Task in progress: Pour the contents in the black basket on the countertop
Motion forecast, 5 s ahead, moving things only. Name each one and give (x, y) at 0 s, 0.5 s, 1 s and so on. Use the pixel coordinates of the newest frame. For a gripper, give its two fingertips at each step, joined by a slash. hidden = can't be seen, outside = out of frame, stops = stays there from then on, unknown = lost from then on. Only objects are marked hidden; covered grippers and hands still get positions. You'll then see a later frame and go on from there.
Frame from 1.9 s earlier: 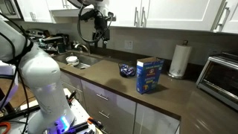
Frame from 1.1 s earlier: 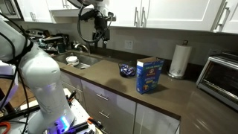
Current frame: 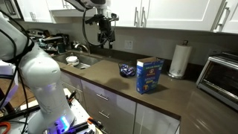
black mesh basket: (127, 70) (127, 70) (127, 70) (127, 70) (127, 70) (127, 70) (125, 69) (121, 66) (119, 65) (124, 58) (127, 57)
pile of blue wrapped candies: (127, 71) (127, 71) (127, 71) (127, 71) (127, 71) (127, 71) (126, 70) (121, 68) (120, 67) (126, 61) (129, 60)
gripper: (110, 49)/(103, 49) (122, 52)/(114, 51) (129, 57)/(122, 55) (133, 62)/(126, 58) (134, 69)/(128, 64) (131, 76)/(127, 72) (129, 73)/(127, 72) (125, 66)/(125, 66) (124, 64)/(123, 64) (127, 53)/(127, 53) (130, 51)/(130, 51)

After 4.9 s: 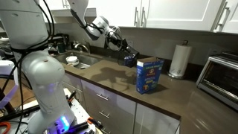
black mesh basket: (128, 57) (125, 57) (123, 54) (121, 51) (122, 49) (117, 54) (110, 57) (104, 57) (98, 57) (93, 58) (89, 61)
pile of blue wrapped candies: (130, 60) (126, 60) (118, 68) (111, 74) stops
gripper: (130, 51)/(130, 52) (125, 50)/(125, 50) (119, 44)/(119, 44) (119, 44)/(119, 44) (123, 43)/(123, 43) (121, 48)/(121, 49) (114, 54)/(114, 54) (110, 54)/(110, 54) (106, 55)/(105, 55) (101, 56)/(100, 56) (97, 60)/(97, 60)

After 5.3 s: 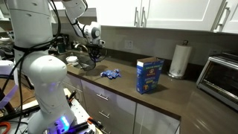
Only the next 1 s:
black mesh basket: (87, 63) (86, 68) (86, 68)

